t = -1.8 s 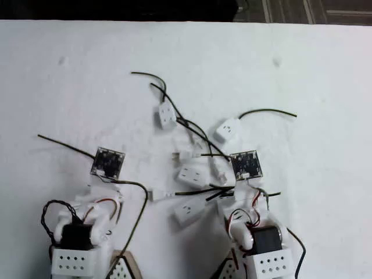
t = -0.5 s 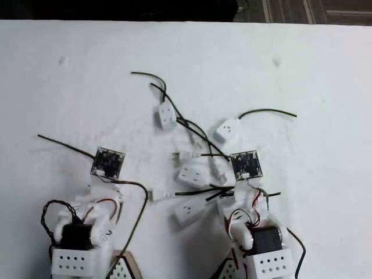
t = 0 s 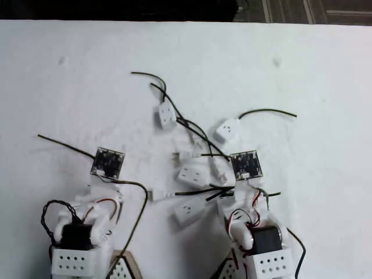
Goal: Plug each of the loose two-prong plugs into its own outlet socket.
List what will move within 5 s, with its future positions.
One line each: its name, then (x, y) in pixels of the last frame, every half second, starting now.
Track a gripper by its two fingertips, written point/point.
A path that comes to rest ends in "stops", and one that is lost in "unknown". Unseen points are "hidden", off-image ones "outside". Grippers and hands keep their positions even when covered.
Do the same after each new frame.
white two-prong plug with black cord: (187, 156) (187, 156) (187, 156) (187, 156) (187, 156) (187, 156) (187, 156) (187, 156) (187, 156) (187, 156) (183, 149)
left gripper: (110, 174)/(106, 173) (115, 175)/(110, 174) (112, 172)/(107, 171) (83, 167)/(78, 167) (80, 167)/(75, 167) (85, 169)/(80, 169) (87, 171)/(83, 171) stops
right gripper: (239, 178)/(244, 177) (239, 178)/(244, 177) (239, 178)/(244, 177) (239, 178)/(244, 177) (240, 178)/(245, 177) (237, 174)/(242, 171) (216, 160)/(226, 154) (206, 162)/(222, 154) (206, 170)/(222, 164) (210, 173)/(222, 167) (210, 165)/(220, 159)

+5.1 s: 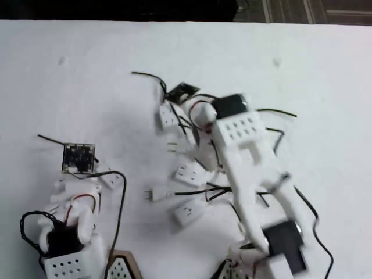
white two-prong plug with black cord: (216, 164) hidden hidden hidden (176, 194) hidden hidden hidden hidden hidden hidden
white two-prong plug with black cord: (182, 147) (192, 149) (183, 169) (174, 189) (166, 205) stops
white two-prong plug with black cord: (191, 147) (181, 146) (182, 148) (182, 149) (183, 151) (183, 151) (183, 151) hidden (183, 151) stops
left gripper: (88, 171)/(84, 171) (80, 162)/(75, 162) (102, 151)/(97, 151) (124, 140)/(120, 140) (149, 136)/(146, 135) (164, 146)/(161, 145) (162, 155)/(158, 152) (95, 126)/(91, 126) (85, 143)/(83, 139) (90, 187)/(81, 153) (94, 179)/(88, 157)
right gripper: (209, 163)/(220, 158) (214, 151)/(224, 144) (199, 167)/(209, 158) (184, 183)/(194, 172) (171, 201)/(180, 188) (166, 195)/(175, 183) (158, 179)/(167, 169) (180, 171)/(189, 162) (203, 159)/(214, 153) stops

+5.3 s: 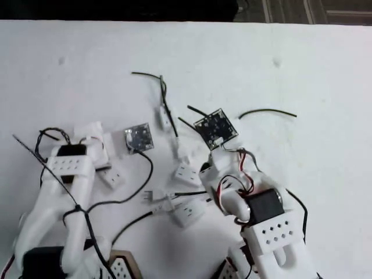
white outlet socket with black cord: (109, 176) (109, 176) (111, 174) (112, 170) (113, 168) (114, 167) (117, 161) (118, 161) (121, 157) (136, 150) (147, 148)
left gripper: (96, 174)/(91, 160) (95, 188)/(90, 160) (97, 191)/(93, 161) (110, 178)/(106, 160) (109, 175)/(106, 157) (101, 178)/(98, 156) (117, 172)/(114, 155) (116, 170)/(113, 152) (116, 165)/(114, 149) (135, 158)/(129, 146) (154, 161)/(138, 143)

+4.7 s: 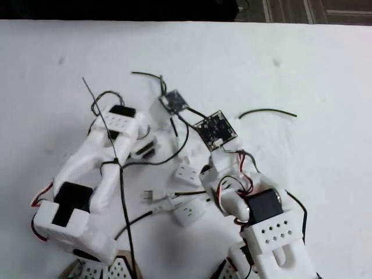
left gripper: (146, 156)/(138, 145) (160, 164)/(139, 142) (106, 145)/(100, 138) (85, 163)/(78, 161) stops
right gripper: (206, 162)/(216, 156) (206, 162)/(216, 156) (199, 161)/(210, 154) (162, 145)/(171, 137) (148, 141)/(157, 134) (151, 137)/(159, 130) (150, 138)/(159, 131) (149, 139)/(157, 131) (148, 140)/(157, 133) (151, 141)/(160, 134) (153, 141)/(162, 136)

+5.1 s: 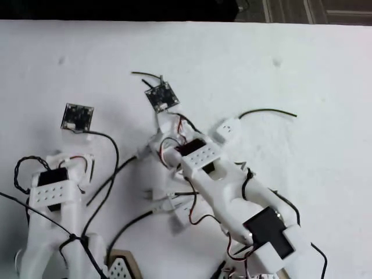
white two-prong plug with black cord: hidden hidden hidden (158, 149) (158, 149) (156, 144) hidden hidden hidden hidden (155, 72)
white outlet socket with black cord: (151, 148) (151, 156) (151, 158) (151, 158) (151, 158) (151, 157) (146, 154) (130, 121) (130, 97) (143, 82) (150, 84)
left gripper: (83, 163)/(76, 161) (83, 163)/(76, 161) (93, 165)/(81, 161) (105, 169)/(87, 160) (141, 169)/(116, 151) (155, 174)/(138, 150) (153, 162)/(140, 149) (135, 129)/(123, 116) (136, 103)/(124, 92) (150, 86)/(137, 75) (161, 80)/(138, 67)
right gripper: (153, 141)/(163, 136) (153, 149)/(162, 143) (157, 153)/(168, 145) (162, 155)/(175, 145) (209, 154)/(225, 148) (213, 152)/(230, 148) stops

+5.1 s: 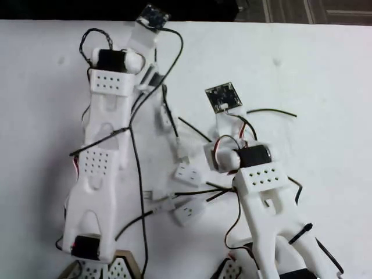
left gripper: (163, 79)/(138, 66) (148, 85)/(130, 69) (131, 68)/(115, 60) (114, 88)/(94, 81) (96, 142)/(78, 139) (88, 175)/(70, 174) (93, 182)/(77, 180) stops
right gripper: (213, 152)/(230, 148) (212, 153)/(228, 149) (210, 154)/(227, 149) (210, 155)/(227, 150) (194, 167)/(209, 159) (186, 154)/(201, 146) (174, 151)/(189, 144) (175, 154)/(189, 146) (168, 158)/(184, 149) (174, 158)/(188, 150) (177, 158)/(189, 150)

